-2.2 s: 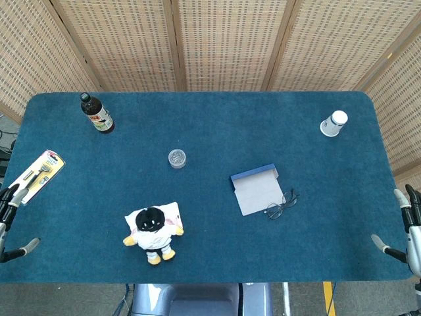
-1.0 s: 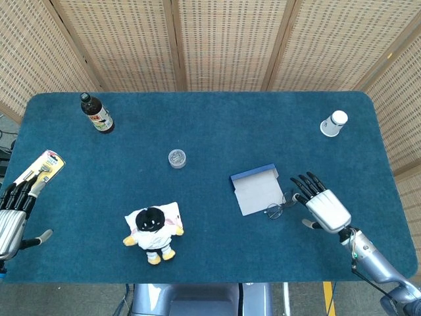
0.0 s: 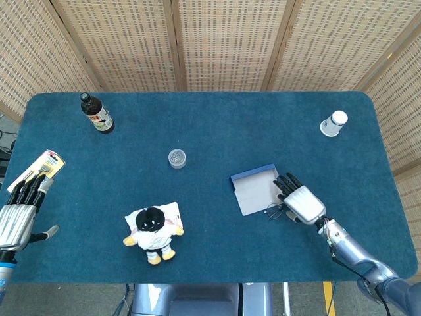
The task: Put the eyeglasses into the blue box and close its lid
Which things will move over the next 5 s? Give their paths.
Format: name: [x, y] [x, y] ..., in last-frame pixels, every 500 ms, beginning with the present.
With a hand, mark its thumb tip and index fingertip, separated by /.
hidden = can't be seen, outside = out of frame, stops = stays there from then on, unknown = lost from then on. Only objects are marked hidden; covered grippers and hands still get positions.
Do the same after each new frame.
thin-rimmed eyeglasses: [282, 205] [282, 205] [280, 204] [273, 199] [256, 192] [253, 192] [254, 188] stops
right robot hand: [287, 213]/[274, 181] [285, 213]/[272, 183] [283, 209]/[270, 180] [277, 203]/[263, 172] [264, 203]/[245, 167] [261, 200]/[243, 167] [261, 196]/[243, 163] [263, 195]/[245, 159] [266, 194]/[250, 156] [271, 204]/[256, 166] [271, 213]/[255, 178]

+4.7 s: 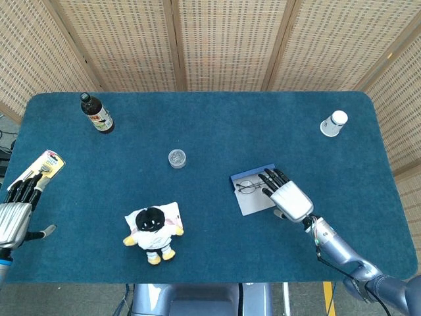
thin-rimmed eyeglasses: [255, 185] [255, 185] [255, 185] [254, 184] [253, 181] [252, 177] [251, 176] [252, 177] [260, 186] [266, 193] hidden
blue box with lid: [257, 190] [257, 190] [257, 190] [257, 188] [255, 185] [254, 181] [253, 178] [253, 178] [261, 186] [267, 195] [268, 196]
right robot hand: [274, 211]/[259, 174] [269, 215]/[253, 180] [266, 214]/[251, 181] [264, 211]/[250, 178] [263, 206]/[251, 173] [260, 200]/[251, 170] [257, 196]/[249, 169] [256, 194]/[249, 169] [269, 198]/[259, 174] [275, 204]/[264, 180] [269, 200]/[258, 179]

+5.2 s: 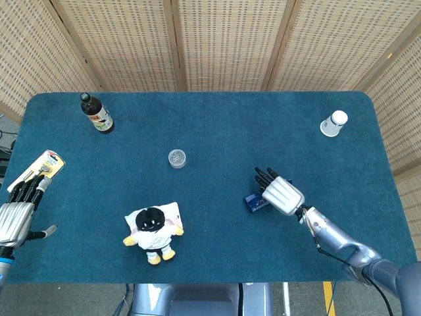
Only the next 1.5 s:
right robot hand: [264, 196]/[255, 177] [266, 192]/[254, 165] [278, 201]/[256, 162] [284, 207]/[259, 169]

